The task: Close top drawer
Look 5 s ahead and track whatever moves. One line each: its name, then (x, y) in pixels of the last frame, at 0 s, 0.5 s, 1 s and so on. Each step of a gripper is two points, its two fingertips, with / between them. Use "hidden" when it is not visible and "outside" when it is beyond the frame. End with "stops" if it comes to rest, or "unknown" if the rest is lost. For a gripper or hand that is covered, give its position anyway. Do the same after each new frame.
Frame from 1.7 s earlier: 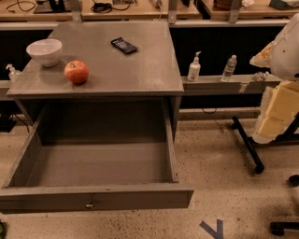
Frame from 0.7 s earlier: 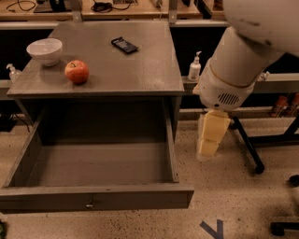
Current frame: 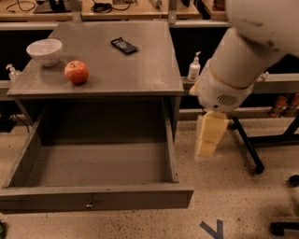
gray top drawer: (98, 155) (98, 155) (98, 155) (98, 154) (99, 150) (99, 147) (99, 143) (100, 140) (100, 139) stops
robot gripper: (203, 159)/(199, 154) (178, 178)/(175, 171) (152, 198)/(151, 188) (135, 207)/(135, 197) (134, 198)/(133, 189) (132, 188)/(132, 180) (129, 179)/(129, 172) (125, 171)/(125, 164) (121, 163)/(121, 156) (120, 158)/(120, 151) (121, 156)/(121, 149)

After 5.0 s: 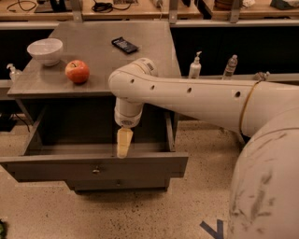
robot gripper: (121, 156)/(121, 149) (128, 164)/(128, 156) (135, 171)/(134, 163) (128, 180)/(128, 171) (119, 178)/(120, 169) (118, 170)/(119, 162) (117, 162)/(117, 155) (116, 157)/(117, 150) (117, 156)/(117, 149) (117, 156)/(117, 150) (119, 160)/(119, 153)

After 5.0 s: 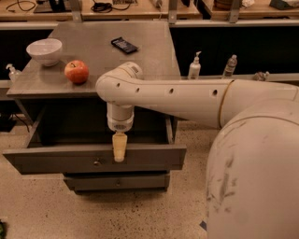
robot gripper: (119, 160)/(119, 153) (124, 167)/(123, 158) (123, 171)/(121, 158) (119, 175)/(117, 155) (111, 180)/(109, 167) (101, 185)/(100, 182) (91, 191)/(90, 187) (94, 191)/(93, 187) (104, 186)/(103, 182) (112, 177)/(112, 174) (115, 170)/(114, 167)

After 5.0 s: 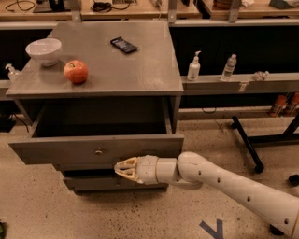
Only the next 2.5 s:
gray top drawer: (101, 127) (102, 123) (103, 119) (105, 114) stops
robot gripper: (115, 170)/(114, 167) (116, 161)/(115, 158) (117, 151)/(116, 148) (118, 140)/(117, 138) (117, 144)/(116, 141) (115, 150)/(114, 147)

